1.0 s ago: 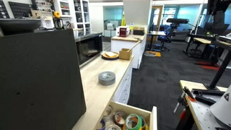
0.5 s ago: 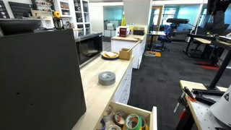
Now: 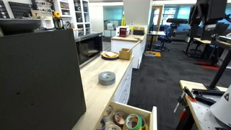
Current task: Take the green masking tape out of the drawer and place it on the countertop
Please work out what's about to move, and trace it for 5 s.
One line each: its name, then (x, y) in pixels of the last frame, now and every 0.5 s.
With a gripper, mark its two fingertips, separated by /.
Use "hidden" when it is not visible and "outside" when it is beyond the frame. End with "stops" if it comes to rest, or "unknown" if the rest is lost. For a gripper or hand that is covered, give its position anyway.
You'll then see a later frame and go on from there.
gripper: (193, 37)/(204, 39) (165, 54)/(168, 61) (158, 62)/(161, 70) (158, 63)/(161, 71) (151, 76)/(155, 85) (144, 87)/(150, 97) (137, 98)/(145, 108) (133, 110)/(143, 120) (132, 113)/(142, 122) (134, 121)/outside (138, 124)/outside

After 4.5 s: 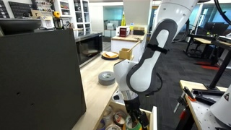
green masking tape roll: (134, 122) (134, 123) (135, 123) (134, 123) (127, 114) (121, 101) (117, 88) (114, 82) (110, 84) (106, 87) (106, 89)
gripper: (134, 121)/(144, 129) (138, 124)/outside (140, 126)/(144, 129) (139, 125)/(140, 126) (132, 116)/(133, 117) (125, 103)/(126, 104) (120, 91)/(121, 91) (116, 83)/(117, 84) (112, 86)/(112, 87) (107, 89)/(108, 90) (105, 88)/(107, 92)

